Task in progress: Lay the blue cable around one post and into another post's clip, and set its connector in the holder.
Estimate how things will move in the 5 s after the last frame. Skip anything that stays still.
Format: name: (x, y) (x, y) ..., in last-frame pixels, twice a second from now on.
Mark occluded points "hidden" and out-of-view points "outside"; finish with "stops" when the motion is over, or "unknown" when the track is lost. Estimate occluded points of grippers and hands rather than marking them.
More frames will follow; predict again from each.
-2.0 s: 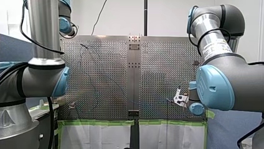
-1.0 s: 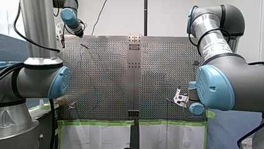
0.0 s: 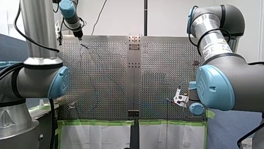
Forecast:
robot's left gripper: (80, 36) (76, 39) (76, 39) (78, 39) (89, 49) (98, 62) (108, 71) (119, 82) (130, 87) (133, 88) (133, 95)

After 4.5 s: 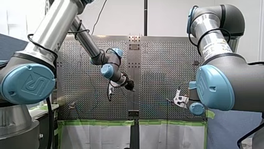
robot's left gripper: (133, 88) (133, 95) (134, 101) (135, 97) (136, 92) (135, 95) (133, 104) (134, 102) (137, 107) stops

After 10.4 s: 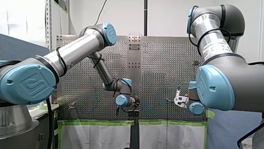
blue cable: (108, 77) (108, 77) (108, 77) (109, 77) (111, 78) (113, 78) (115, 79) (117, 79) stops
robot's left gripper: (138, 103) (138, 103) (138, 103) (141, 104) (149, 104) (151, 104) (155, 104) (156, 103) stops
robot's right gripper: (187, 99) (187, 99) (187, 99) (187, 99) (191, 100) (197, 100) (199, 99) (200, 99) (199, 97) (201, 98) (201, 102)

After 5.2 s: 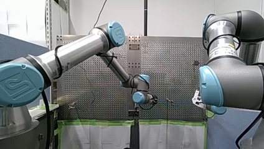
robot's left gripper: (156, 100) (156, 103) (157, 104) (159, 99) (158, 99) (158, 99) (161, 103) (160, 101) (159, 98) (157, 97) (155, 97)

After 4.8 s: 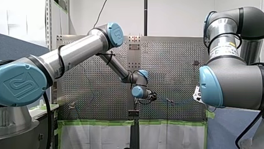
robot's left gripper: (156, 97) (154, 97) (154, 100) (153, 100) (152, 100) (152, 100) (153, 102) (162, 102) (167, 103) (166, 103) (162, 104)

